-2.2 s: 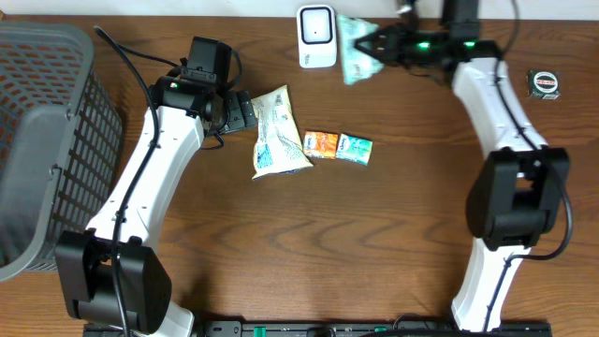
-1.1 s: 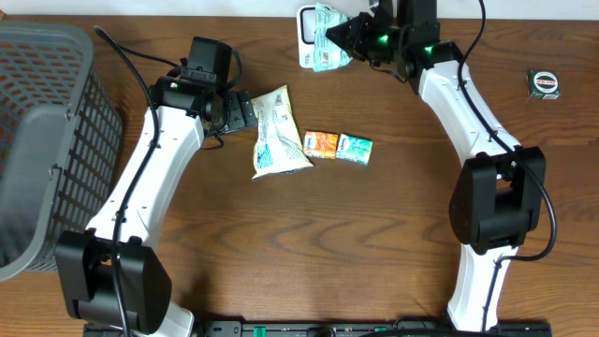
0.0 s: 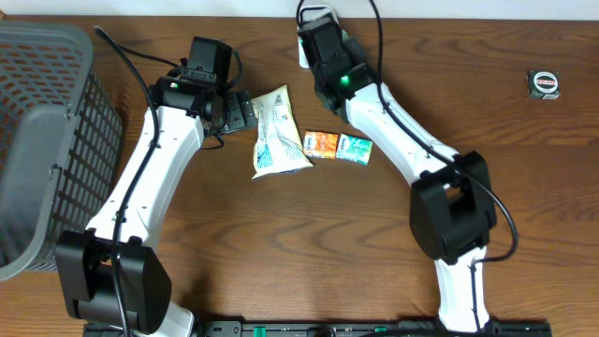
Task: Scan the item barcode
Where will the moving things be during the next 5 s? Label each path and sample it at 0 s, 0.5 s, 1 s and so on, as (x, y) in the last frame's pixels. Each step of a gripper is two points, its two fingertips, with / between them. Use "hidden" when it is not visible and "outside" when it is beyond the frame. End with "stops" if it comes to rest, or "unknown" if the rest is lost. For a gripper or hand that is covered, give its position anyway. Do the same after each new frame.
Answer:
mint green wipes pouch: (329, 45) hidden hidden (361, 109) (355, 96) (350, 75) hidden hidden hidden (527, 88) (526, 87)
robot's right gripper: (342, 49)/(343, 48) (356, 110)/(371, 97) (333, 98)/(358, 85) (359, 96)/(377, 91) (356, 110)/(357, 110) (336, 17)/(338, 16) (315, 18)/(317, 17) outside (516, 66)/(560, 73) (438, 74)/(471, 88) (362, 121)/(386, 119)

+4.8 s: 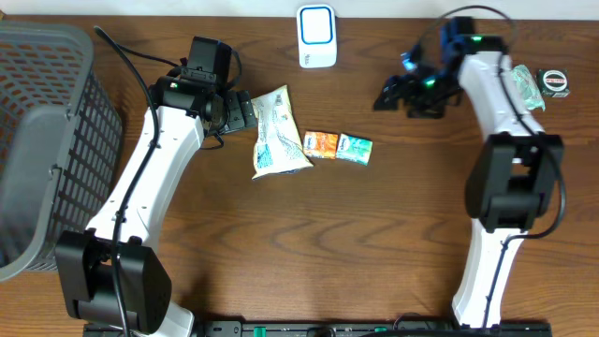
teal tissue pack: (354, 149) (354, 149) (353, 152) (352, 155) (351, 157) (351, 158) (348, 147) (341, 110) (332, 59) (326, 42) (326, 48)
orange tissue pack: (320, 144) (320, 144) (320, 145) (320, 145) (320, 145) (320, 145) (319, 141) (317, 133) stops
robot's right gripper: (374, 108)/(405, 114) (347, 139)/(376, 123) (355, 143)/(363, 138) (351, 153)/(361, 145) (353, 145)/(371, 132) (345, 155)/(361, 138) (352, 157)/(352, 157) (344, 99)/(344, 99) (337, 41)/(337, 41) (326, 41)/(326, 41) (326, 42)/(326, 42)

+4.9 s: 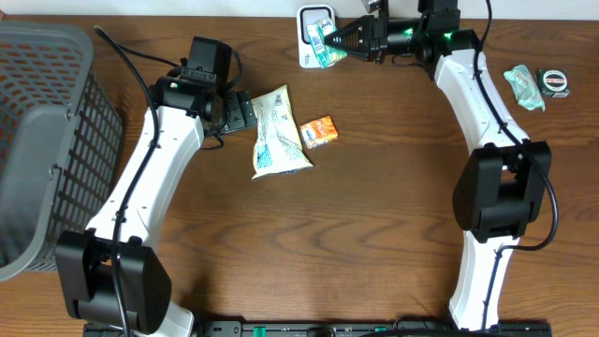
teal tissue pack: (326, 43) (329, 67) hidden hidden hidden hidden (497, 88) stops
orange tissue pack: (318, 132) (318, 132) (318, 132) (318, 132) (318, 132) (318, 132) (318, 132) (318, 132) (318, 132) (321, 142) (328, 158)
robot's right gripper: (326, 42)/(326, 42) (333, 66)/(333, 66) (327, 15)/(327, 15) (319, 16)/(319, 16) (338, 16)/(338, 16) (471, 53)/(477, 51) (458, 75)/(497, 77) (364, 79)/(384, 78) (303, 111)/(320, 100) (314, 129)/(325, 122) (330, 148)/(346, 139)

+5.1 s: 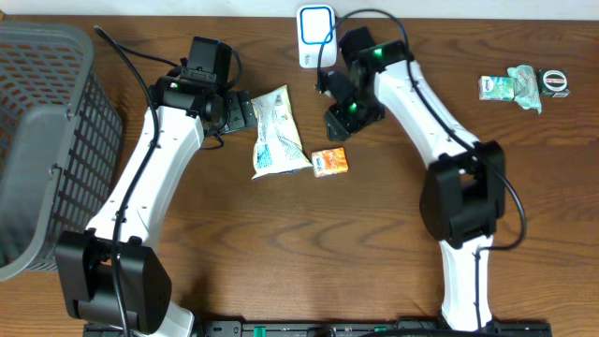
orange tissue pack: (329, 162) (329, 163) (331, 163) (345, 139) (350, 130) (349, 131) (337, 93) (345, 73) (338, 90) hidden hidden
robot's right gripper: (330, 138)/(346, 127) (324, 150)/(335, 129) (330, 163)/(330, 163) (352, 127)/(357, 128) (347, 123)/(362, 124) (351, 130)/(351, 130) (333, 99)/(333, 99) (348, 69)/(348, 69) (340, 75)/(340, 75) (353, 90)/(353, 90) (334, 24)/(334, 24)

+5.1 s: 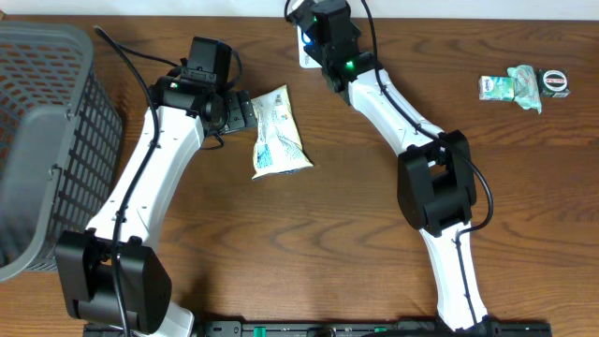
white snack bag: (278, 135) (278, 135) (278, 135) (278, 135) (278, 135) (278, 135) (278, 135) (274, 136) (296, 130) (366, 112) (394, 135)
robot's right gripper: (326, 23)/(326, 23) (317, 19)/(317, 19) (374, 18)/(374, 18) (477, 69)/(515, 62) (414, 57)/(441, 60) (313, 92)/(337, 86) (280, 123)/(313, 118) (271, 146)/(280, 144) (303, 128)/(303, 128) (375, 97)/(375, 97) (380, 107)/(401, 100)

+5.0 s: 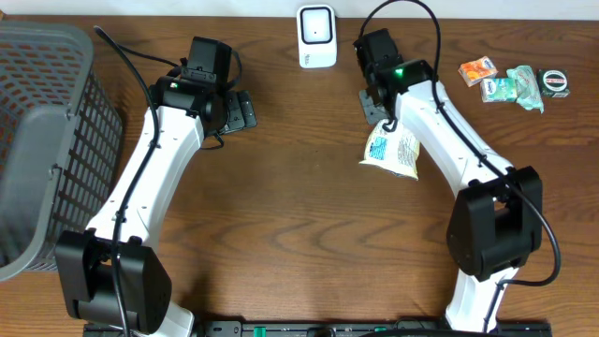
white snack bag: (394, 135) (394, 135) (389, 132) (389, 133) (391, 135) (391, 135) (391, 135) (389, 127) (389, 98) (387, 87) (372, 114)
robot's right gripper: (380, 107)/(401, 100) (414, 93)/(414, 93) (384, 113)/(384, 113) (387, 110)/(388, 110) (396, 144)/(396, 144) (396, 134)/(410, 135) (400, 128)/(438, 135) (392, 144)/(392, 144) (394, 113)/(394, 113) (416, 107)/(416, 107) (354, 143)/(369, 133)

